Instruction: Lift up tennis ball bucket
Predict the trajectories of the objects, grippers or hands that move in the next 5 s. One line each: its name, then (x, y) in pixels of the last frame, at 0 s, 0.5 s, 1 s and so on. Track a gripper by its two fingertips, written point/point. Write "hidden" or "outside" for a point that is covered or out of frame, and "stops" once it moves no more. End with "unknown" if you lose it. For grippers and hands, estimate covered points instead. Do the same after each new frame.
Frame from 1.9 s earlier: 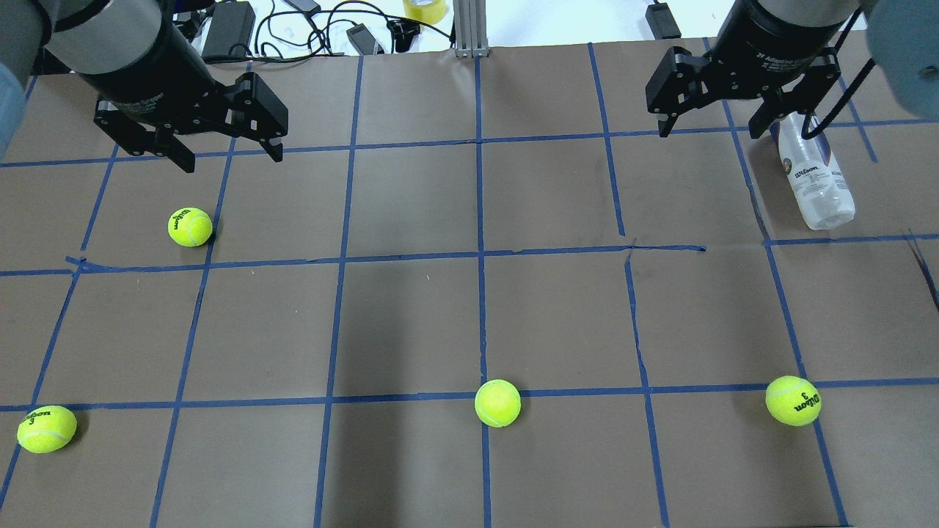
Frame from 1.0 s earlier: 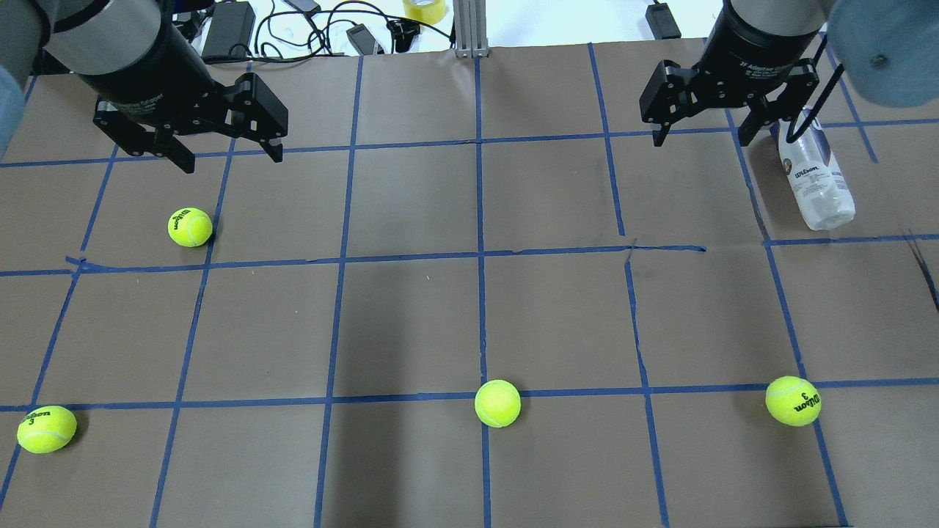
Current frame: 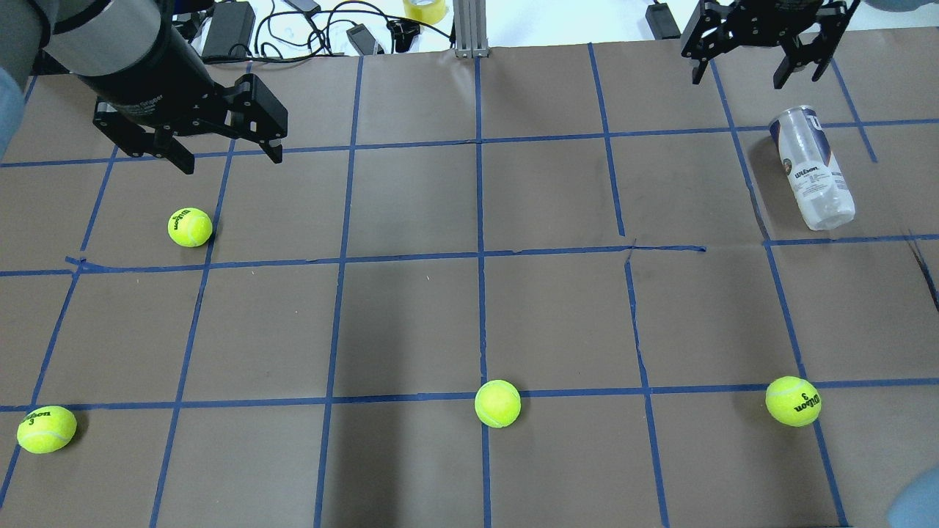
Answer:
clear tennis ball can: (813, 167) (813, 167) (813, 167) (813, 167) (813, 167) (812, 168) (804, 167) (763, 149) (722, 132) (627, 137) (554, 158)
robot's right gripper: (700, 79)/(775, 83) (764, 55)/(835, 59) (797, 70)/(859, 68) (788, 97)/(840, 89) (772, 112)/(820, 106) (768, 125)/(815, 120) (770, 128)/(810, 124) (760, 106)/(801, 99) (680, 92)/(717, 76) (546, 106)/(571, 75) (485, 159)/(500, 123)

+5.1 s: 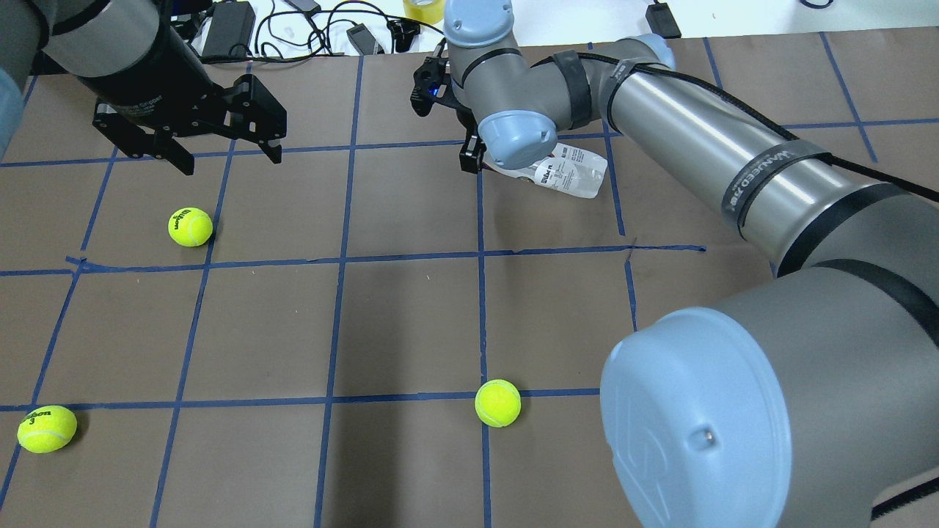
clear tennis ball can: (544, 164) (507, 180) (469, 207) (448, 226) (431, 242) stops
robot's left gripper: (195, 168)/(275, 156) (193, 167)/(273, 156) (192, 167)/(272, 156) (192, 167)/(272, 156) (192, 167)/(272, 156) (192, 167)/(272, 156) (196, 166)/(275, 154) (231, 183)/(296, 171) (288, 216)/(336, 207) (324, 230)/(358, 218) (355, 243)/(381, 229)
robot's right gripper: (477, 167)/(489, 130) (444, 193)/(453, 154) (412, 223)/(418, 183) (385, 249)/(390, 208) (366, 270)/(372, 222) (394, 232)/(402, 184) (473, 168)/(487, 121) (593, 115)/(622, 69) (648, 99)/(698, 57) (653, 105)/(725, 81) (660, 131)/(742, 122)

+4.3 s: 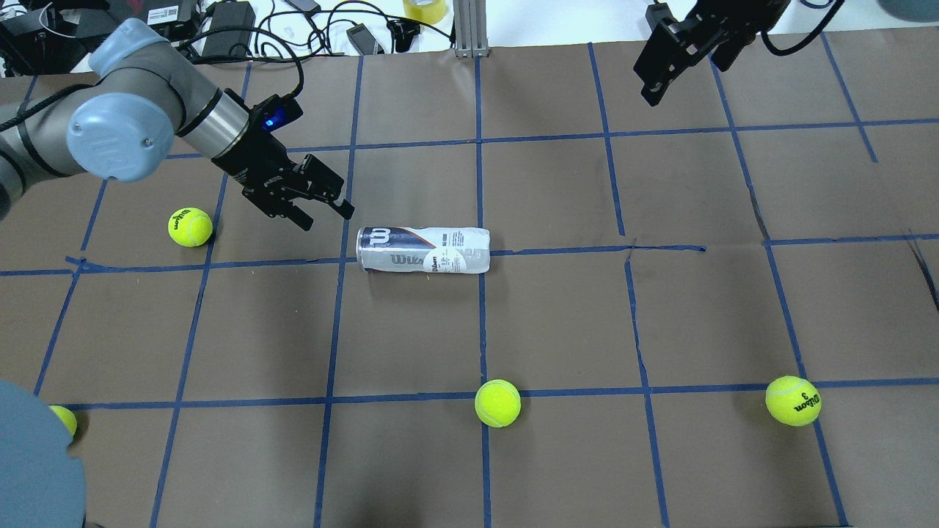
clear tennis ball can: (424, 249) (428, 248) (432, 247) (436, 246) (437, 215) (438, 182) (405, 168) (383, 158) (389, 154) (405, 156) (406, 158)
robot's left gripper: (310, 225)/(349, 214) (342, 238)/(372, 225) (369, 248)/(391, 233) (396, 238)/(403, 232) (408, 206)/(409, 204) (426, 158)/(428, 155) (401, 137)/(405, 136) (386, 143)/(390, 144) (407, 135)/(410, 136) (417, 146)/(420, 147) (410, 143)/(431, 147)
robot's right gripper: (650, 99)/(715, 68) (657, 126)/(737, 113) (671, 123)/(756, 114) (692, 119)/(782, 111) (685, 110)/(774, 105) (681, 117)/(768, 112) (679, 122)/(766, 117) (680, 123)/(766, 118) (678, 123)/(763, 118) (676, 126)/(761, 120) (671, 130)/(754, 123)

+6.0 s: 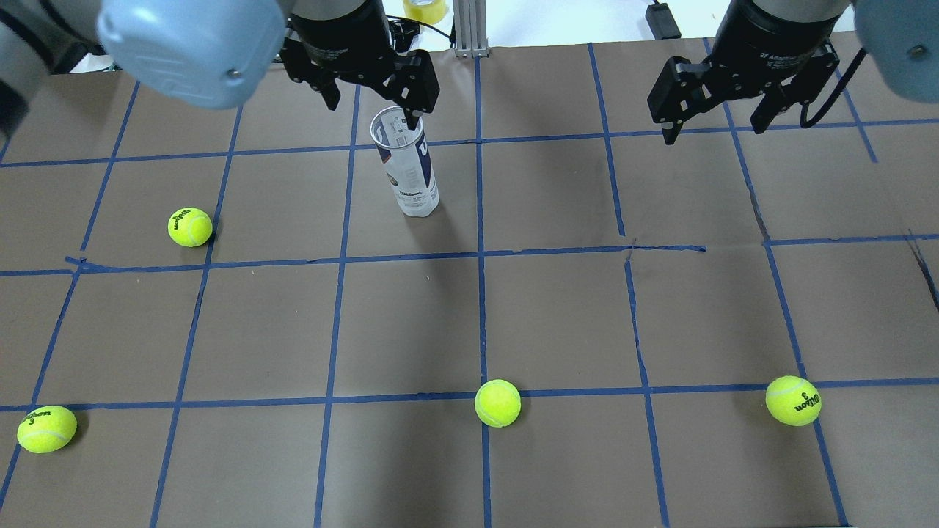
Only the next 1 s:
robot's left gripper: (337, 106)/(410, 123) (291, 166)/(368, 182) (213, 161)/(295, 167)

